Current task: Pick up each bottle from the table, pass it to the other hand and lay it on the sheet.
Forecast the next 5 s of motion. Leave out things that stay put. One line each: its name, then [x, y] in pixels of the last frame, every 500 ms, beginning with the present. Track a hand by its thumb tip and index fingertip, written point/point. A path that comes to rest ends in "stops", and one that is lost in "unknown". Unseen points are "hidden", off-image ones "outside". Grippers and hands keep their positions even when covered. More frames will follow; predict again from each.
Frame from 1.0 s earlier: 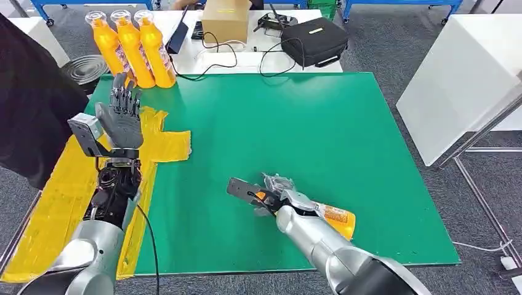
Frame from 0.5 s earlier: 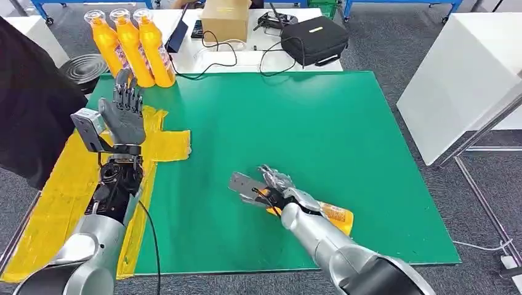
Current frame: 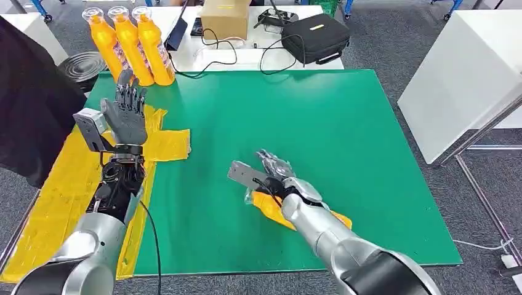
orange juice bottle: [303, 213] [303, 213] [303, 213] [303, 213] [303, 213] [303, 213] [303, 211] [301, 194] [283, 147] [264, 101] [231, 100]
left robot hand: [104, 99]/[126, 70] [86, 117]/[107, 87] [69, 136]/[88, 103] [51, 154]/[69, 120] [44, 164]/[62, 127] [38, 171]/[55, 134] [40, 168]/[57, 131] [56, 155]/[72, 120] [95, 145]/[107, 114] [134, 135]/[143, 108] [171, 131]/[167, 107]
right robot hand: [247, 181]/[258, 152] [247, 188]/[255, 150] [248, 195]/[252, 148] [252, 208]/[256, 149] [271, 216]/[280, 166] [288, 223]/[303, 183] [298, 229]/[318, 197] [300, 216]/[322, 190] [282, 181]/[307, 149] [265, 145]/[291, 108] [236, 147]/[258, 108]

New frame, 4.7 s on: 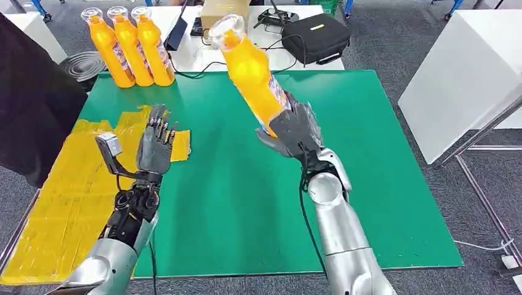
orange juice bottle: [257, 82] [213, 112] [220, 130] [222, 130] [209, 126] [202, 131] [176, 127] [143, 119] [125, 151] [133, 176] [145, 172]
left robot hand: [149, 130]/[157, 106] [185, 132]/[174, 108] [202, 129]/[186, 106] [213, 127]/[196, 104] [214, 126]/[203, 96] [211, 130]/[203, 102] [191, 125]/[167, 102] [166, 118]/[124, 100] [150, 153]/[139, 120] [156, 186]/[161, 147] [184, 193]/[177, 152]
right robot hand: [258, 131]/[285, 92] [221, 157]/[240, 119] [229, 172]/[246, 136] [229, 174]/[248, 140] [215, 172]/[236, 138] [210, 178]/[231, 143] [209, 177]/[226, 136] [209, 173]/[222, 127] [230, 144]/[231, 105] [239, 135]/[236, 100] [250, 142]/[246, 104]

